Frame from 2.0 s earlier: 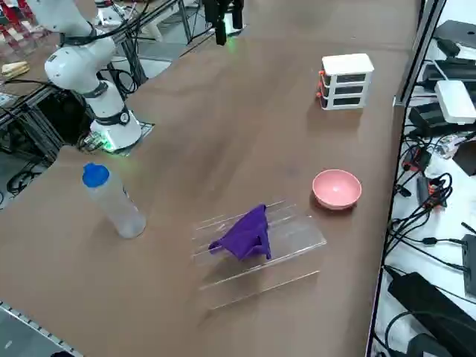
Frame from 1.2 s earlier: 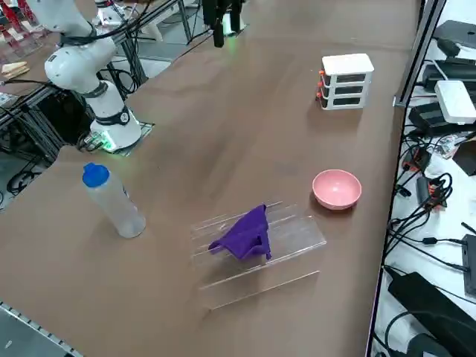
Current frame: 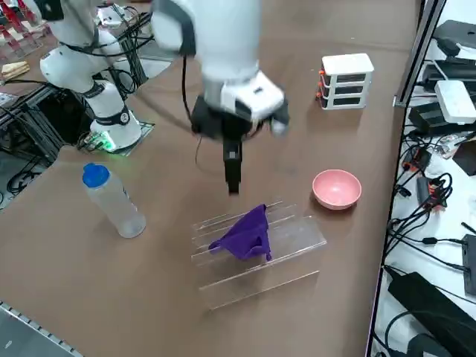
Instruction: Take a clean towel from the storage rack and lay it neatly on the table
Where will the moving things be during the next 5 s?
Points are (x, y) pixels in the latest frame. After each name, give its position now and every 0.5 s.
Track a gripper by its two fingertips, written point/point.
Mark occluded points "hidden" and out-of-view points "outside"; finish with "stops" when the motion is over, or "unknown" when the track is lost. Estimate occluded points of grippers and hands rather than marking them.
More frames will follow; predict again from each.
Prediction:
purple towel: (246, 235) (246, 235) (246, 235) (246, 235) (246, 235) (246, 235) (246, 233) (244, 205) (242, 169) (240, 136) (241, 115)
gripper: (233, 192)/(233, 164) (237, 237)/(234, 204) (248, 258)/(246, 225) (253, 259)/(251, 227) (258, 263)/(256, 234) (262, 262)/(260, 243) (263, 250)/(263, 248) (255, 197)/(255, 195) (246, 141)/(247, 139) (246, 109)/(246, 108) (240, 81)/(241, 80)

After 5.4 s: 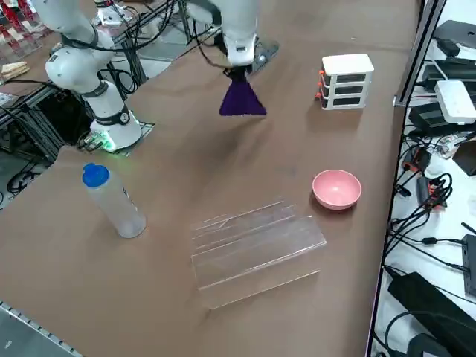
purple towel: (241, 99) (237, 120) (234, 141) (232, 154) (231, 157) stops
gripper: (241, 82)/(242, 81) (227, 139)/(228, 138) (235, 169)/(236, 168) (234, 191)/(246, 180) (231, 194)/(250, 176) (241, 182)/(254, 167) (238, 184)/(248, 173) (234, 186)/(243, 176) (234, 184)/(240, 178) (237, 182)/(238, 181) (239, 180)/(239, 180)

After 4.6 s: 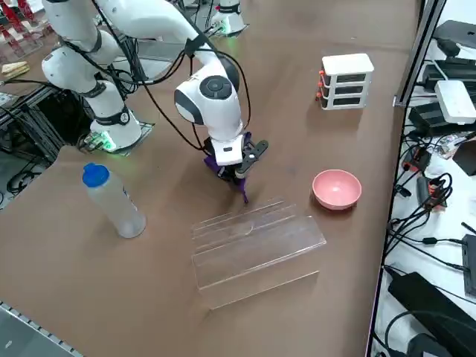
purple towel: (231, 160) (230, 159) (230, 158) (229, 157) (226, 156) (223, 154) stops
gripper: (237, 182)/(238, 181) (239, 178)/(239, 178) (231, 146)/(231, 146) (215, 123)/(216, 122) (198, 110)/(199, 109) (196, 118)/(204, 109) (210, 122)/(225, 107) (224, 133)/(236, 121) (235, 138)/(241, 131) (239, 139)/(246, 133) (240, 138)/(247, 132)

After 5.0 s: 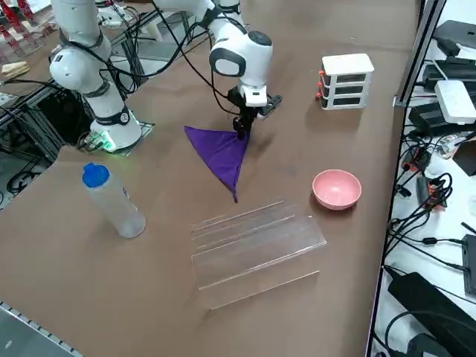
gripper: (240, 138)/(247, 132) (239, 140)/(245, 135) (239, 141)/(244, 135) (240, 140)/(246, 135) (240, 141)/(246, 136) (243, 140)/(248, 135) (242, 140)/(247, 136) (244, 139)/(246, 137) (241, 137)/(242, 136) (236, 137)/(236, 137) (210, 147)/(210, 147)

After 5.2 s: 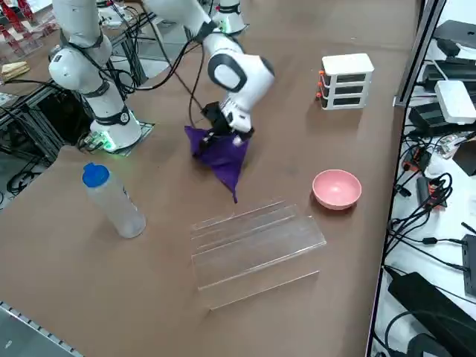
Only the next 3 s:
purple towel: (221, 155) (216, 157) (211, 159) (208, 161) stops
gripper: (196, 157)/(196, 156) (174, 162)/(174, 161) (166, 161)/(166, 161) (160, 167)/(161, 166) (159, 170)/(169, 162) (192, 146)/(210, 133) (214, 101)/(233, 85)

